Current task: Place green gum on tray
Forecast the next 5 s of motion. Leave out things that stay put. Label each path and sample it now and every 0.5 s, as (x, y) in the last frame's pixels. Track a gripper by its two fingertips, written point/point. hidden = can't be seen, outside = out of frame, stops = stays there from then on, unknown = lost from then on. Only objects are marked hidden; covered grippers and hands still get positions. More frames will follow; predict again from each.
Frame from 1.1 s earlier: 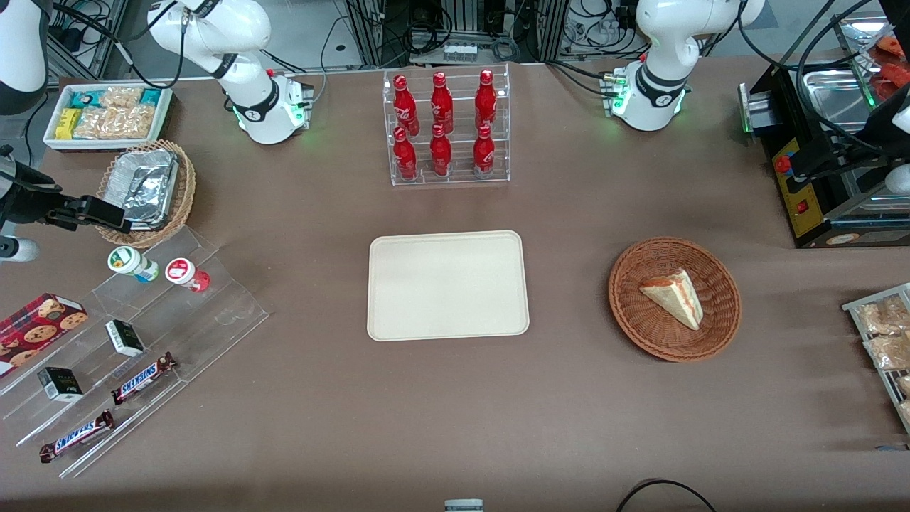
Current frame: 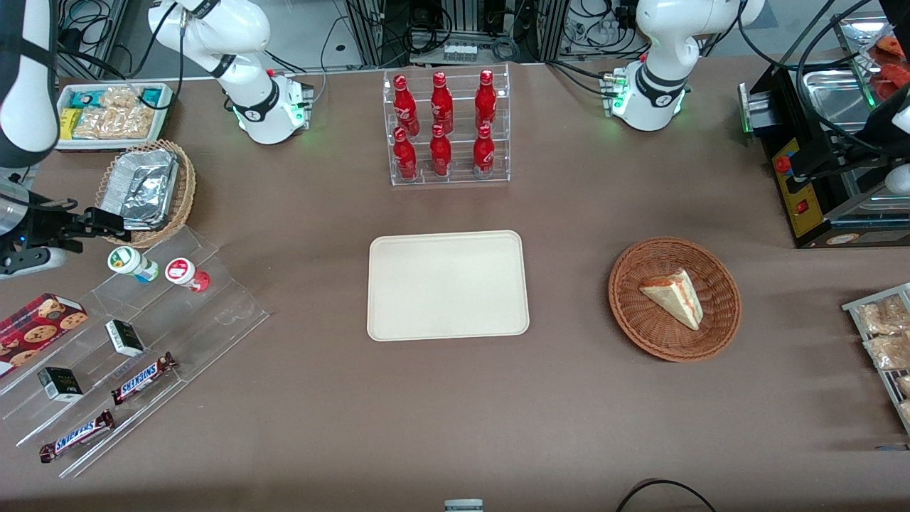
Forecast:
green and white gum bottle: (132, 263) (132, 263) (132, 263) (132, 263) (132, 263) (129, 265) (137, 246) (229, 227) (350, 225) (389, 238) (427, 252)
gripper: (84, 246)/(128, 237) (85, 269)/(128, 248) (98, 271)/(139, 251) (102, 271)/(142, 251) (111, 270)/(143, 255) (110, 270)/(135, 257) (115, 252)/(141, 236) (205, 225)/(234, 213) (332, 222)/(360, 216) (406, 238)/(432, 236) (430, 253)/(453, 253)

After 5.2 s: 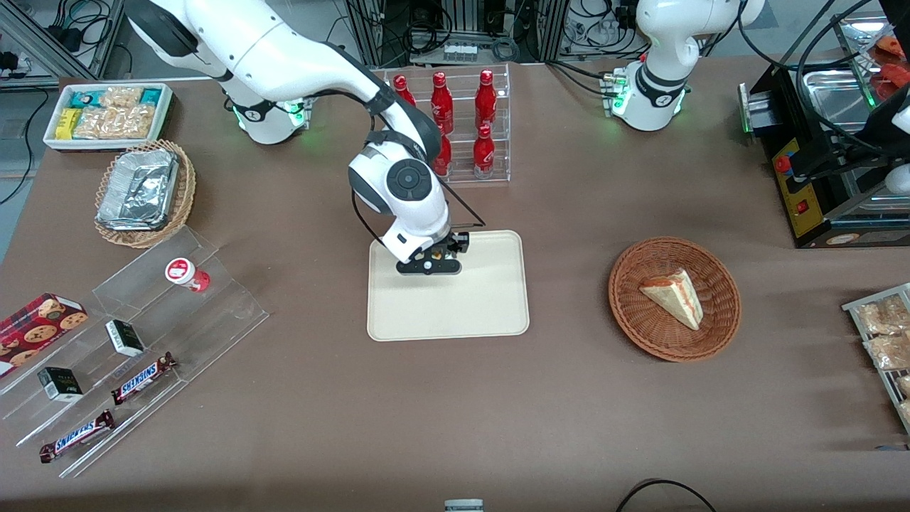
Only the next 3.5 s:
gripper: (431, 257)/(454, 256) (433, 262)/(456, 262) (431, 268)/(454, 268) (410, 270)/(449, 272) (352, 240)/(396, 240) (241, 229)/(287, 228) (130, 227)/(176, 228) (93, 227)/(138, 230)

